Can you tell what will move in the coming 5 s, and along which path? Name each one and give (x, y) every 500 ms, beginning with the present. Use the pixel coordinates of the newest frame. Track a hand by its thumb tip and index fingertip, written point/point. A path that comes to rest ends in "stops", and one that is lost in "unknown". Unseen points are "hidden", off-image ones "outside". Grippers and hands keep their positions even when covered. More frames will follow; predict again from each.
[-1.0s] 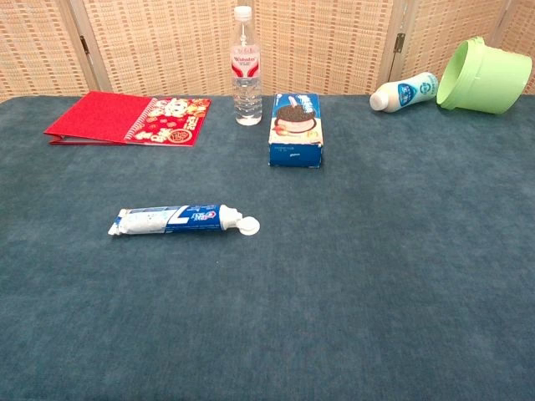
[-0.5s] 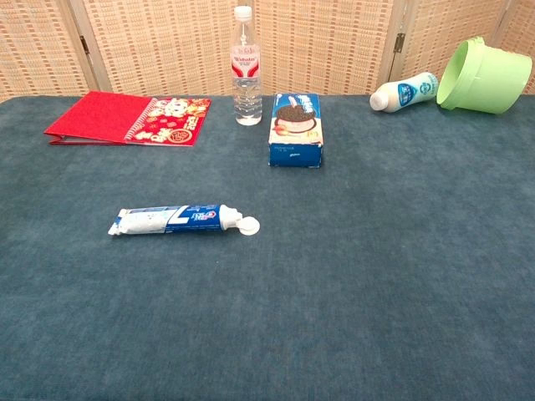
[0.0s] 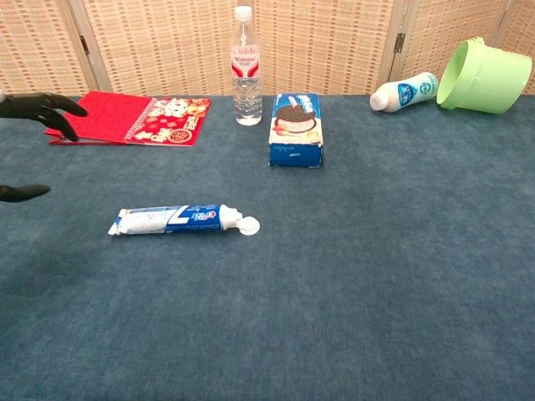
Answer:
blue and white toothpaste tube: (181, 219) (181, 219) (181, 219) (181, 219) (180, 216) (182, 190) (214, 137) (238, 114) (247, 110) (239, 146) (237, 132)
left robot hand: (49, 189)/(87, 114) (129, 221)/(161, 166) (156, 241)/(182, 198) (168, 241)/(186, 208) (171, 226)/(186, 204) (175, 200)/(186, 177) (199, 151)/(217, 118) (221, 132)/(240, 89) (229, 128)/(249, 83) (222, 160)/(245, 121) (221, 146)/(240, 108)
right robot hand: outside outside outside outside outside outside outside (399, 126)/(443, 0) (363, 125)/(393, 0) (348, 118)/(372, 0) (331, 126)/(355, 0)

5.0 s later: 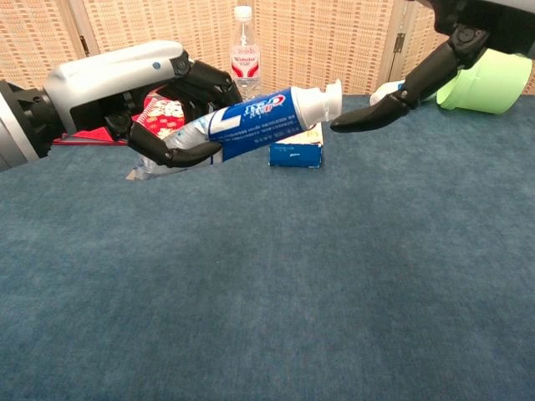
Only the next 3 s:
blue and white toothpaste tube: (237, 132) (239, 109) (245, 88) (247, 82) (235, 94) (220, 109) (188, 182)
left robot hand: (221, 146)/(240, 108) (221, 127)/(238, 86) (228, 109)/(241, 66) (233, 104)/(243, 58) (223, 110)/(237, 67) (209, 125)/(223, 87) (182, 192)/(198, 166)
right robot hand: (331, 126)/(355, 0) (323, 51)/(316, 8) (296, 13)/(276, 5) (288, 13)/(267, 2) (263, 27)/(244, 12) (291, 6)/(271, 0) outside

